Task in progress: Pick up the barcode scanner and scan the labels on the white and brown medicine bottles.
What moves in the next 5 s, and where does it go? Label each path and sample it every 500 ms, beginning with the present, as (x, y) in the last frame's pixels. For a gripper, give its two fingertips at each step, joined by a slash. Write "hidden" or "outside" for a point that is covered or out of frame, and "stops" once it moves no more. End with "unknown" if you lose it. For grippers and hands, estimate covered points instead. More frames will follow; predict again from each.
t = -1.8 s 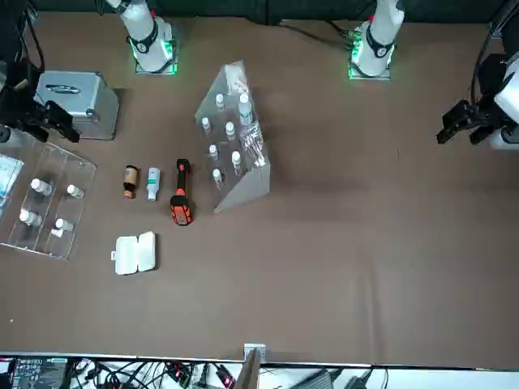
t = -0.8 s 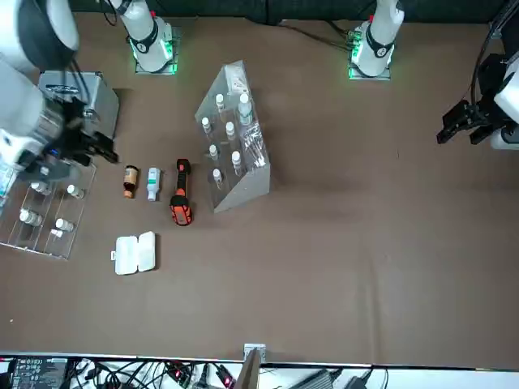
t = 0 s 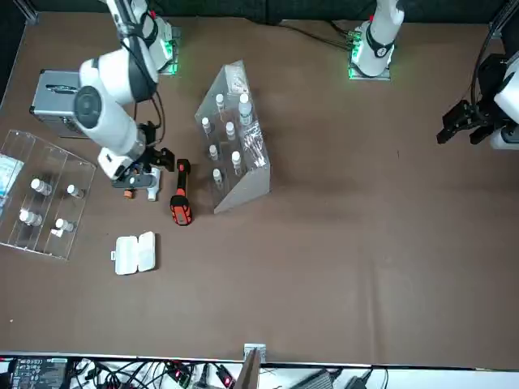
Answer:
orange and black barcode scanner: (181, 196) (181, 196) (181, 196) (181, 196) (181, 196) (180, 196) (179, 196) (168, 187) (151, 163) (146, 157) (145, 154)
left gripper: (172, 170)/(149, 172) (188, 173)/(167, 174) (193, 177)/(173, 178) (192, 180)/(173, 181) (191, 182)/(174, 182) (189, 182)/(175, 183) (186, 183)/(176, 183) (174, 173)/(163, 173) (157, 148)/(145, 148) (152, 143)/(141, 143) (151, 140)/(140, 140)

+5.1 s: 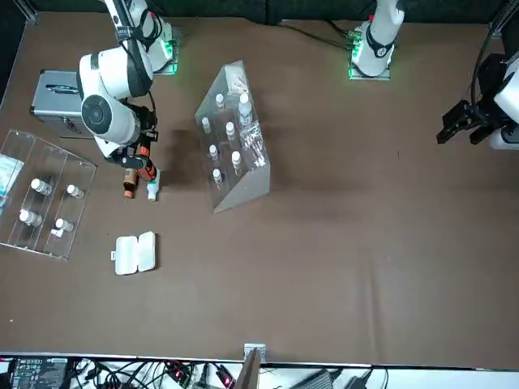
orange and black barcode scanner: (145, 154) (144, 153) (128, 152) (113, 150) (120, 155) (133, 161) (145, 167) (161, 176) (177, 185) stops
left gripper: (151, 140)/(140, 140) (149, 138)/(138, 138) (132, 136)/(121, 136) (117, 135)/(105, 135) (124, 140)/(113, 140) (137, 145)/(125, 145) (150, 152)/(138, 152) (167, 162)/(156, 162) (184, 172)/(174, 172) (188, 174)/(176, 174) (190, 175)/(175, 175)

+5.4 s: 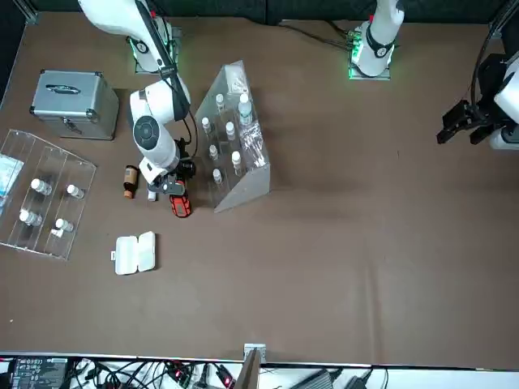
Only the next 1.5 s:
left gripper: (191, 176)/(174, 176) (187, 177)/(168, 177) (149, 175)/(122, 177) (111, 162)/(82, 165)

